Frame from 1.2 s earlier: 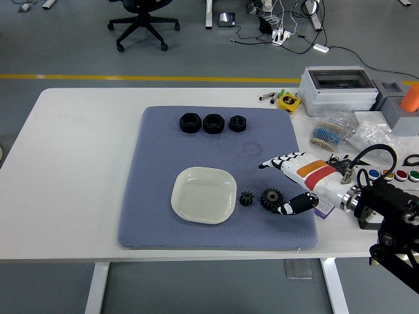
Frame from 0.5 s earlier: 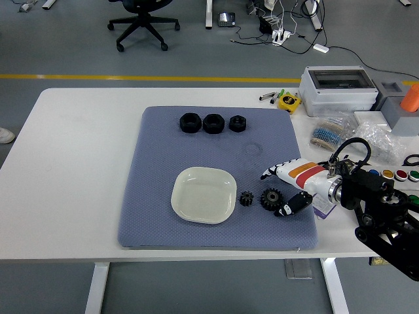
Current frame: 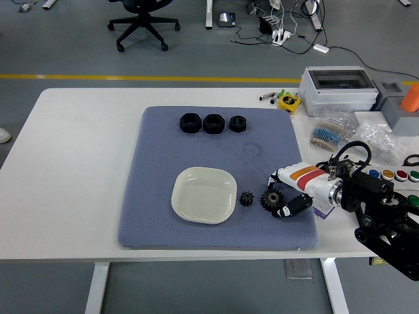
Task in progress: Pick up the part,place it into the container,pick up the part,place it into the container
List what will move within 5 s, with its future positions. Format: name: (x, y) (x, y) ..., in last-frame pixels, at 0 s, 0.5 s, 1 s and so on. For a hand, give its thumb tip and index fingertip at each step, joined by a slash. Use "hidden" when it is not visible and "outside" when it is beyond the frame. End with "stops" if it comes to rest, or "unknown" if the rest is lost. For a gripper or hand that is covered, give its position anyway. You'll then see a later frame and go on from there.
large black gear: (272, 200) (269, 193) (252, 181) (205, 184) (194, 185) (196, 180) stops
five-fingered robot hand: (273, 214)/(270, 188) (266, 205)/(271, 184) (248, 192)/(251, 170) (201, 196)/(203, 172) (192, 198)/(188, 164) (215, 196)/(204, 152) (241, 205)/(235, 171) (247, 212)/(246, 186) (244, 209)/(246, 188) (243, 205)/(246, 189) (242, 204)/(249, 192)

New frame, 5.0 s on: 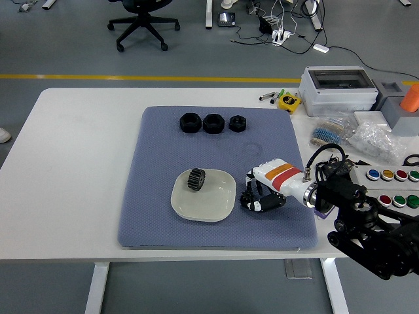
small black gear: (247, 198) (248, 199) (251, 196) (225, 182) (195, 195) (187, 194) stops
five-fingered robot hand: (242, 204)/(249, 192) (241, 203)/(252, 194) (240, 200)/(255, 192) (213, 187)/(230, 177) (195, 197)/(198, 182) (208, 202)/(195, 160) (225, 170)/(222, 130) (266, 121)/(269, 90) (322, 106)/(311, 92) (350, 133)/(329, 131) (356, 137)/(330, 136)

